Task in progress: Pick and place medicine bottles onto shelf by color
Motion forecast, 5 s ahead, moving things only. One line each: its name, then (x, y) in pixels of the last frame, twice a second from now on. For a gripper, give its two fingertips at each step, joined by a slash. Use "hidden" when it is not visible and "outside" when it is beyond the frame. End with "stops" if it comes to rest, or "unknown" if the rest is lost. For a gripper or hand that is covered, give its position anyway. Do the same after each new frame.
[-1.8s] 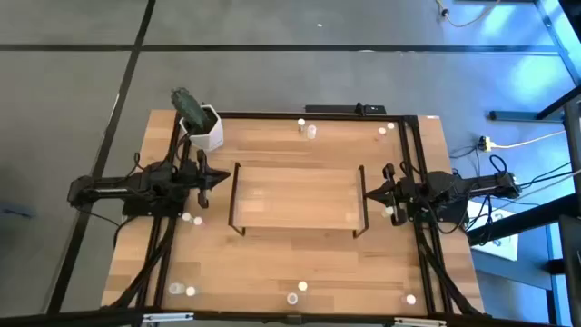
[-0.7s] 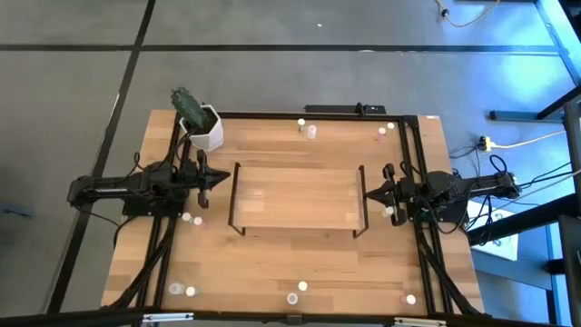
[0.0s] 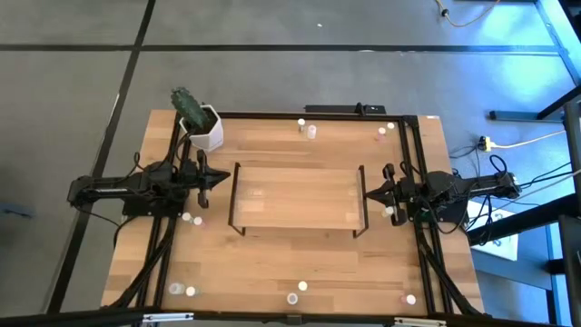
robot's left gripper: (231, 174)/(231, 174) (231, 174)/(231, 174) (230, 174)/(230, 174) (213, 154)/(213, 154) (227, 149)/(227, 149) (226, 158)/(226, 158) (226, 171)/(226, 171) (218, 193)/(218, 193) (213, 198)/(213, 198) (216, 195)/(216, 195) (209, 206)/(210, 207)
robot's right gripper: (365, 195)/(365, 194) (365, 195)/(365, 194) (365, 195)/(365, 194) (365, 195)/(365, 194) (367, 193)/(367, 192) (380, 178)/(380, 178) (379, 166)/(379, 165) (375, 172)/(375, 171) (377, 179)/(377, 178) stops

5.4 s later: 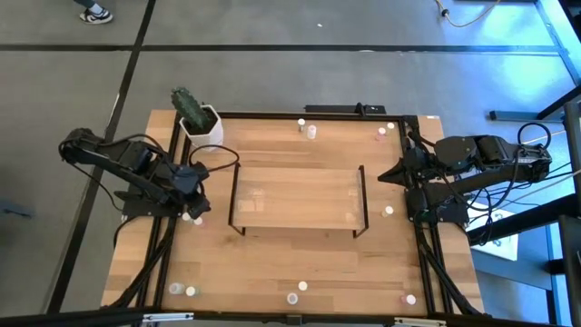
robot's left gripper: (207, 206)/(211, 210) (202, 210)/(205, 216) (200, 214)/(200, 222) (199, 218)/(200, 226) (197, 221)/(198, 229) (197, 221)/(199, 229) (199, 218)/(201, 225) (189, 219)/(191, 226) (194, 217)/(199, 230) (192, 214)/(198, 229) (196, 212)/(200, 227)

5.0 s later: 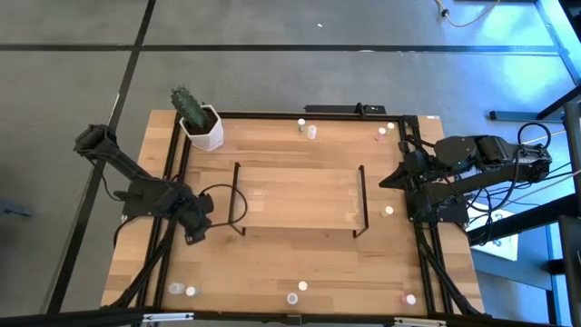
pink bottle with white cap: hidden hidden hidden hidden hidden hidden hidden (206, 205) (229, 190) hidden hidden
robot's left gripper: (196, 212)/(200, 227) (199, 215)/(203, 229) (199, 217)/(202, 227) (200, 219)/(202, 225) (199, 223)/(201, 228) (195, 219)/(198, 225) (189, 208)/(191, 214) (202, 198)/(204, 204) (233, 181)/(234, 188) (249, 169)/(249, 175) (253, 168)/(253, 175)

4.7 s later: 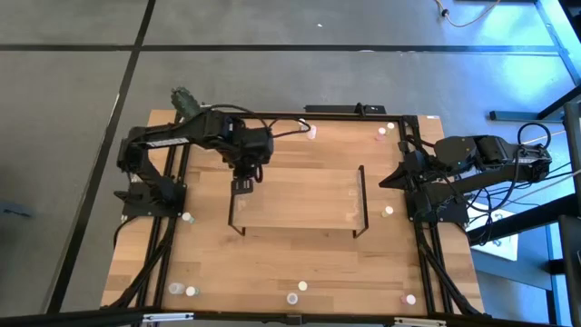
robot's left gripper: (252, 168)/(252, 174) (253, 168)/(253, 175) (251, 172)/(251, 179) (251, 169)/(252, 175) (250, 170)/(250, 176) (251, 169)/(252, 177) (251, 167)/(252, 180) (249, 166)/(250, 179) (251, 156)/(253, 170) (249, 148)/(252, 163) (240, 161)/(245, 176)

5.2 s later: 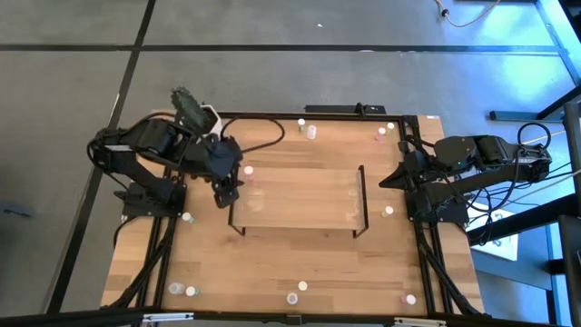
robot's left gripper: (238, 170)/(244, 185) (235, 182)/(241, 197) (229, 186)/(234, 202) (229, 181)/(234, 198) (229, 181)/(234, 198) (229, 181)/(234, 198) (229, 181)/(234, 198) (229, 181)/(234, 198) (230, 176)/(235, 192) (232, 162)/(240, 177) (233, 157)/(241, 171)
robot's right gripper: (378, 187)/(378, 186) (367, 185)/(367, 184) (343, 153)/(343, 153) (335, 135)/(335, 134) (330, 127)/(333, 122) (324, 130)/(327, 113) (313, 143)/(317, 129) (310, 144)/(313, 131) (309, 139)/(312, 126) (326, 149)/(329, 136) (334, 157)/(335, 145)

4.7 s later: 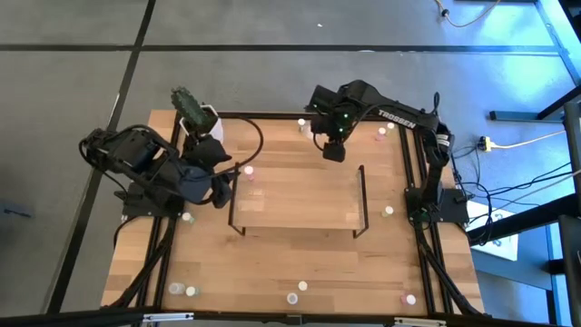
robot's left gripper: (232, 158)/(241, 173) (233, 157)/(241, 171) (233, 157)/(241, 171) (233, 155)/(242, 168) (233, 148)/(243, 160) (233, 147)/(243, 160) (233, 147)/(243, 160) (233, 147)/(243, 160) (233, 147)/(243, 160) (233, 145)/(243, 158) (234, 132)/(245, 145)
robot's right gripper: (328, 157)/(330, 144) (334, 158)/(335, 145) (319, 153)/(323, 141) (314, 144)/(318, 132) (312, 137)/(319, 126) stops

